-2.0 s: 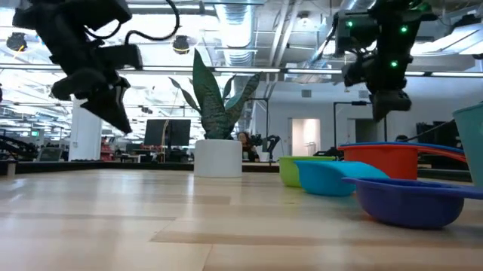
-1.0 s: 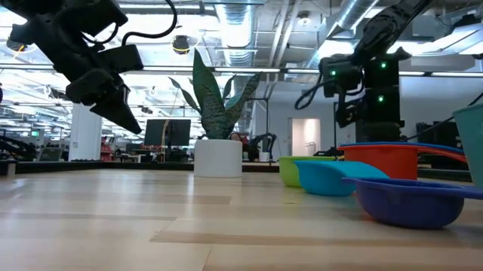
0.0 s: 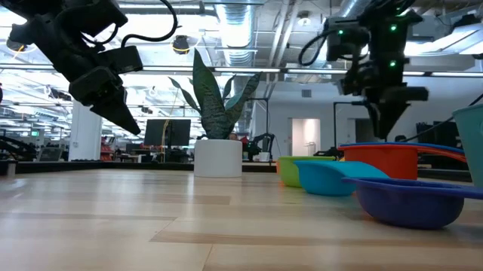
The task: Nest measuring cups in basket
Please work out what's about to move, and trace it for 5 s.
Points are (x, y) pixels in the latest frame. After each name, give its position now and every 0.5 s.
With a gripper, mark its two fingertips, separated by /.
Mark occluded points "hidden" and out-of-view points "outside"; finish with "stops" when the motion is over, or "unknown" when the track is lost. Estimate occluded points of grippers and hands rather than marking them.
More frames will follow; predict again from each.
yellow measuring cup: hidden hidden hidden hidden (368, 123) (378, 97) (386, 103) (390, 110) (388, 126) (387, 135) (386, 143)
robot's right gripper: (382, 140)/(377, 137) (400, 146)/(388, 145) (396, 167)/(385, 165) (388, 180)/(386, 180) (358, 121)/(358, 122) (364, 85)/(367, 87) (361, 110)/(364, 111) (353, 110)/(360, 112) (354, 110)/(375, 116) (349, 99)/(360, 107) (358, 130)/(363, 132)

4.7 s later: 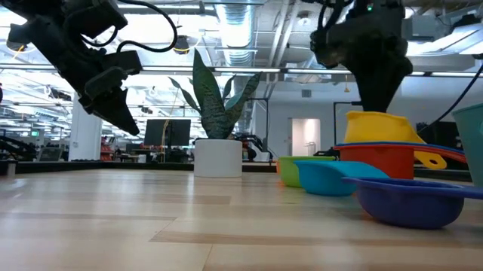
yellow measuring cup: (387, 135) (386, 148) (386, 151) stops
robot's right gripper: (370, 118)/(377, 120) (364, 130)/(368, 131) (398, 128)/(396, 124) (410, 157)/(409, 156) (438, 157)/(436, 157) (430, 138)/(429, 138) (450, 161)/(449, 161) (427, 144)/(426, 144) (305, 105)/(305, 105) (292, 108)/(291, 108) (305, 149)/(301, 148)

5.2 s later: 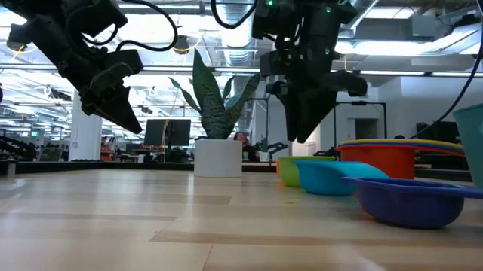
green measuring cup: (309, 171) (309, 171) (309, 151) (309, 118) (332, 87) (358, 91) (372, 106) (379, 115) (381, 127) (382, 139) (383, 148)
purple measuring cup: (414, 202) (414, 202) (416, 203) (421, 205) stops
robot's right gripper: (301, 144)/(292, 141) (295, 164)/(278, 158) (292, 181)/(285, 178) (271, 131)/(271, 131) (316, 78)/(316, 78) (360, 103)/(360, 103) (375, 109)/(375, 109) (384, 127)/(384, 127) (389, 132)/(395, 132) (381, 132)/(398, 132) (339, 124)/(352, 119)

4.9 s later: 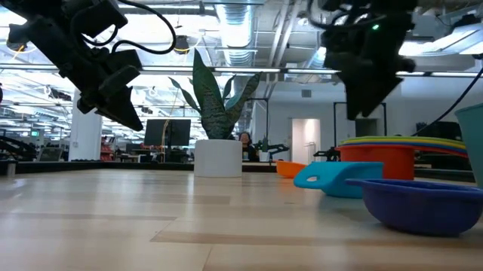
orange measuring cup: (294, 169) (294, 169) (294, 169) (293, 169) (288, 168) (276, 161) (265, 155) (255, 168) (255, 172) stops
robot's right gripper: (350, 120)/(364, 116) (312, 122)/(310, 119) (286, 130)/(288, 130) (280, 160)/(282, 158) (275, 180)/(277, 178) (258, 162)/(258, 162) (240, 146)/(241, 147) (247, 150)/(248, 151) (280, 137)/(270, 138) (321, 141)/(305, 141) (274, 130)/(266, 129)

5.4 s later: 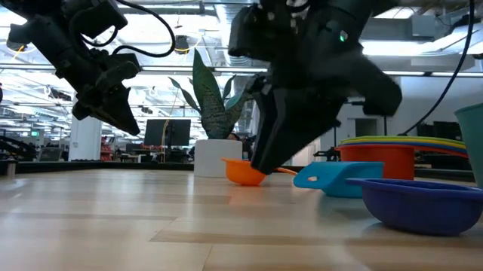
turquoise measuring cup: (342, 178) (380, 175) (389, 178) (391, 178) (391, 178) (391, 178) (388, 176) (379, 170) (356, 149) (349, 72) (395, 78)
robot's right gripper: (261, 171)/(253, 166) (317, 185)/(306, 180) (261, 112)/(263, 111) (323, 112)/(325, 115) (338, 142)/(350, 144) (341, 163)/(358, 162) (338, 172)/(356, 174) (348, 202)/(360, 201) (312, 156)/(313, 156) (342, 90)/(341, 90) (391, 76)/(390, 76)

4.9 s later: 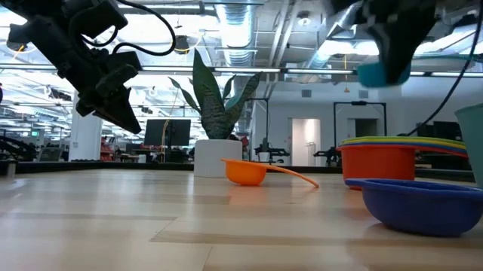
turquoise measuring cup: (395, 72) (394, 103) (383, 120) (387, 133) (385, 145) stops
orange measuring cup: (256, 172) (256, 172) (256, 172) (256, 172) (256, 172) (256, 172) (256, 172) (255, 164) (253, 142) (324, 102) (386, 93)
robot's left gripper: (139, 132)/(139, 132) (139, 131)/(139, 131) (139, 132)/(139, 132) (139, 132)/(139, 132) (139, 132)/(139, 132) (139, 132)/(139, 132) (139, 132)/(139, 132) (137, 148)/(137, 148) (159, 134)/(159, 134) (172, 108)/(172, 108) (197, 71)/(197, 71)
robot's right gripper: (392, 84)/(391, 84) (386, 110)/(386, 110) (372, 129)/(370, 129) (375, 128)/(372, 129) (341, 110)/(339, 116) (231, 97)/(230, 101) (233, 167)/(233, 164) (249, 188)/(248, 184) (237, 162)/(237, 162) (312, 113)/(311, 113) (376, 99)/(376, 98)

